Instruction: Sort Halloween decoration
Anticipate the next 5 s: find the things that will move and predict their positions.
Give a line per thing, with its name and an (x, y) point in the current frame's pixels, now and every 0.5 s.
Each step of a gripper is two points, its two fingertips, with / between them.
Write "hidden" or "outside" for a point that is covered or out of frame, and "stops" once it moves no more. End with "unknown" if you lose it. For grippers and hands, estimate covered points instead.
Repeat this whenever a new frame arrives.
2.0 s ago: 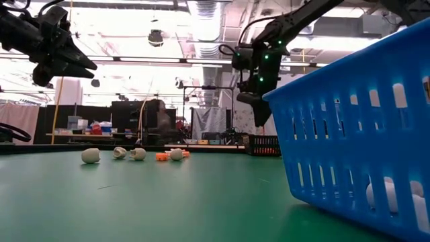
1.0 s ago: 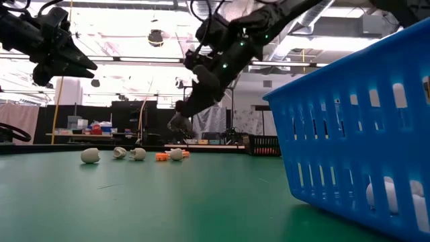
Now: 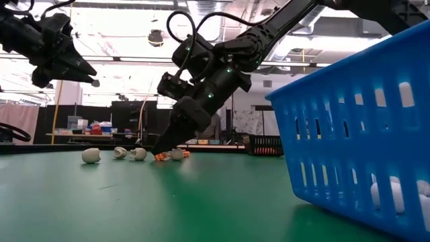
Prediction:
small orange decoration: (161, 157) (163, 157) (169, 157) (169, 157) (170, 157) (171, 157) hidden hidden (267, 124) (265, 151) (265, 151)
small plastic skull: (177, 155) (177, 155) (199, 155) (207, 156) (213, 156) stops
small white decoration: (171, 154) (172, 155) (181, 156) stops
robot's right gripper: (156, 154)/(157, 153) (162, 158)/(162, 158) (158, 135)/(158, 135) (155, 117)/(155, 118) (169, 161)/(170, 159) (168, 158)/(168, 157) (182, 103)/(182, 103) (249, 97)/(249, 97) (262, 124)/(262, 124) (254, 125)/(260, 124) (224, 105)/(227, 108)

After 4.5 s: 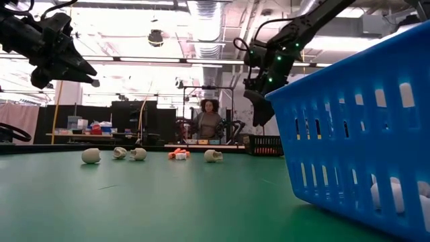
small plastic skull: (213, 156) (213, 156) (213, 156) (212, 156) (209, 156) (238, 107) (331, 57) hidden hidden hidden hidden
robot's right gripper: (254, 125)/(260, 124) (224, 105)/(227, 108) (211, 117)/(208, 118) (213, 167)/(210, 165) (212, 164)/(211, 164) (227, 109)/(226, 110) (392, 50)/(388, 53) outside outside (236, 38)/(239, 48) (152, 76)/(160, 78)

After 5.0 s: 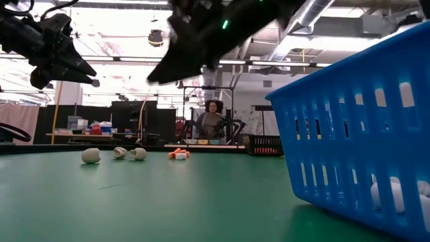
robot's right gripper: (152, 76)/(160, 78) (133, 122)/(143, 121) (130, 158)/(140, 157) (135, 157)/(138, 157) (145, 91)/(148, 93) (266, 16)/(265, 25) outside outside outside outside/(316, 16) (126, 29)/(138, 40)

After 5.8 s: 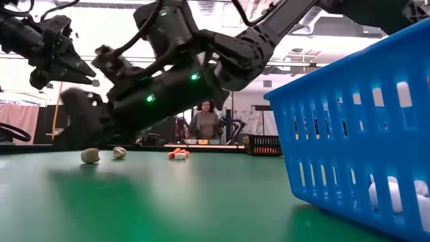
small plastic skull: (91, 156) hidden hidden (139, 157) (139, 157) (139, 157) (139, 157) hidden hidden hidden hidden
robot's right gripper: (61, 135)/(82, 133) (78, 163)/(96, 160) (91, 166)/(95, 165) (91, 128)/(91, 128) (116, 81)/(117, 81) (131, 105)/(136, 106) (131, 112)/(142, 116) (128, 134)/(140, 134) (125, 167)/(138, 166) (132, 171)/(138, 171) (138, 124)/(145, 128)

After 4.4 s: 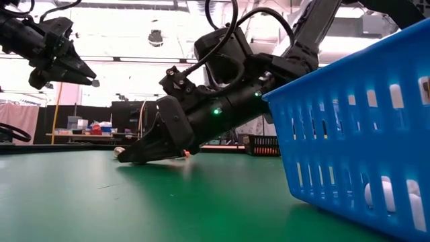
robot's right gripper: (132, 172)/(139, 171) (134, 141)/(140, 144) (222, 58)/(221, 75) outside outside outside (170, 50)/(182, 65) (113, 106)/(131, 111) (109, 151)/(129, 149) (114, 161)/(127, 160) (116, 150)/(122, 150)

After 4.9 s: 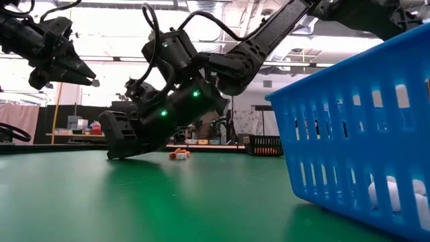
robot's right gripper: (116, 156)/(122, 155) (130, 99)/(135, 100) (291, 8)/(292, 17) outside outside outside (220, 61)/(234, 64) (174, 118)/(191, 116) (175, 152)/(192, 148) (180, 164)/(189, 162) (179, 131)/(180, 131)

